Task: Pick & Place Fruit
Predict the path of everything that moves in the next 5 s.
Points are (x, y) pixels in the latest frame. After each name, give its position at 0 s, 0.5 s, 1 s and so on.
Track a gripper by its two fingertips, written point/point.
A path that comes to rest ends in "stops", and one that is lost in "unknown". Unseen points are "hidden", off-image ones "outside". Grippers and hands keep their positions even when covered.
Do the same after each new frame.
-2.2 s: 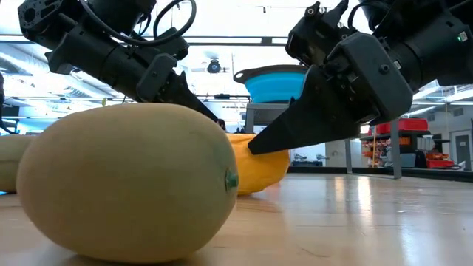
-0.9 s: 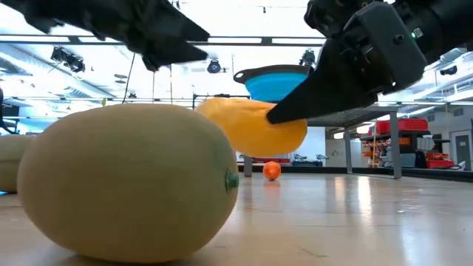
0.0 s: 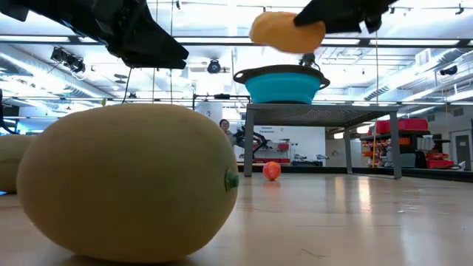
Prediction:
yellow-orange mango: (287, 32) (287, 19) (290, 25) (291, 42) (287, 59) hidden hidden hidden hidden hidden hidden
robot's left gripper: (184, 65)/(186, 56) (183, 76)/(187, 70) (182, 81)/(186, 74) (182, 81)/(186, 73) (182, 81)/(186, 73) (182, 81)/(186, 74) stops
robot's right gripper: (295, 23)/(305, 32) (284, 12)/(298, 20) (293, 18)/(309, 16) (285, 33)/(299, 29) (284, 53)/(301, 47) (277, 32)/(296, 30) (275, 30)/(291, 37) (270, 87)/(280, 94) (275, 151)/(287, 144) (270, 140)/(291, 139) (269, 142)/(290, 142)

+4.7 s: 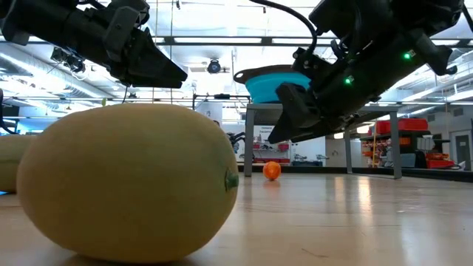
small round orange: (272, 171) (272, 171) (272, 171) (272, 171) (272, 171) (272, 171) (272, 171) (272, 171) (272, 171) (267, 171) (261, 151)
robot's left gripper: (181, 85)/(185, 78) (181, 85)/(185, 78) (181, 85)/(185, 78) (181, 85)/(185, 78) (181, 85)/(185, 78) (182, 84)/(186, 78) (184, 87)/(187, 81) (180, 92)/(185, 89) (179, 93)/(183, 92) (171, 105)/(177, 103) (166, 103)/(171, 98)
robot's right gripper: (269, 140)/(291, 139) (269, 142)/(291, 143) (272, 147)/(294, 147) (271, 178)/(293, 174) (272, 173)/(295, 168) (274, 174)/(298, 169) (273, 173)/(298, 167) (262, 167)/(285, 158) (251, 176)/(273, 173) (255, 178)/(267, 175) (253, 167)/(262, 165)

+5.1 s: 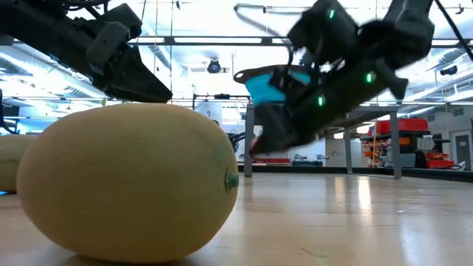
small round orange: (260, 146) (274, 44) hidden hidden hidden hidden hidden hidden hidden hidden hidden
robot's left gripper: (166, 102)/(170, 97) (165, 102)/(169, 95) (165, 101)/(170, 94) (165, 102)/(169, 96) (163, 104)/(168, 98) (163, 104)/(168, 98) (167, 99)/(172, 91) (173, 85)/(178, 79) (181, 87)/(185, 82) (186, 86)/(190, 79) (187, 85)/(191, 77)
robot's right gripper: (251, 152)/(259, 151) (260, 48)/(267, 52) (274, 44)/(283, 45) (276, 59)/(288, 58) (267, 39)/(281, 43) (268, 33)/(275, 46) (274, 67)/(274, 84) (256, 86)/(258, 101) (253, 83)/(258, 100) (263, 90)/(266, 107) (256, 85)/(261, 103)

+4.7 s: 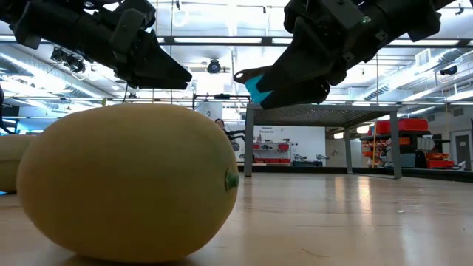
robot's left gripper: (186, 86)/(190, 78) (193, 76)/(199, 65) (186, 99)/(186, 80) (143, 128)/(145, 115) (72, 151)/(73, 142) (65, 153)/(67, 150) (69, 152)/(72, 150) (68, 152)/(72, 149) (74, 151)/(78, 148) (82, 149)/(86, 146) (85, 148)/(90, 145)

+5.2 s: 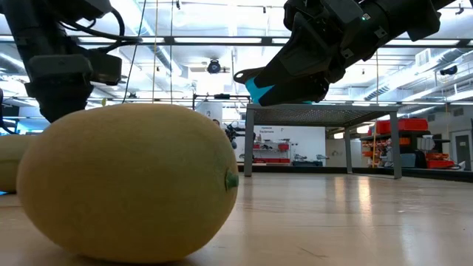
small red-yellow pear: hidden hidden hidden hidden hidden hidden hidden hidden (176, 69) (184, 59) (205, 37)
robot's left gripper: (82, 148)/(84, 146) (56, 153)/(56, 152) (64, 157)/(68, 157) (61, 158)/(64, 157) (73, 158)/(80, 158) (75, 170)/(82, 171) (72, 172)/(75, 173) (94, 154)/(97, 152) (165, 84)/(168, 80) (185, 65)/(189, 60) (203, 45)/(206, 39)
robot's right gripper: (256, 84)/(261, 102) (256, 84)/(261, 102) (244, 59)/(250, 83) (238, 41)/(243, 69) (237, 38)/(242, 66) (239, 43)/(244, 70) (242, 42)/(246, 69) (246, 51)/(249, 76) (255, 38)/(250, 70) (269, 50)/(264, 66) outside/(268, 19)

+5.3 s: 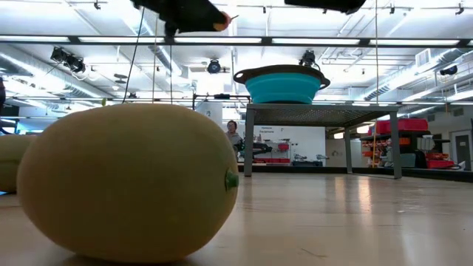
large tan melon with green stem: (128, 183) (128, 183) (128, 183) (128, 183) (128, 183) (128, 183) (128, 183) (128, 183) (128, 183) (106, 180) (72, 176)
robot's left gripper: (221, 29)/(225, 22) (251, 32)/(255, 26) (261, 57)/(267, 54) (257, 63)/(268, 56) (233, 27)/(237, 10) (183, 58)/(182, 43) (172, 77)/(174, 63) (163, 66)/(164, 45) (168, 33)/(168, 6) (170, 42)/(170, 15) (169, 42)/(169, 15)
robot's right gripper: outside/(285, 2) outside/(289, 8) outside/(292, 17) outside/(293, 22) (299, 1)/(287, 34) outside/(249, 21) outside/(222, 19) outside/(175, 36) outside/(157, 81) (141, 10)/(172, 110) (97, 50)/(157, 111)

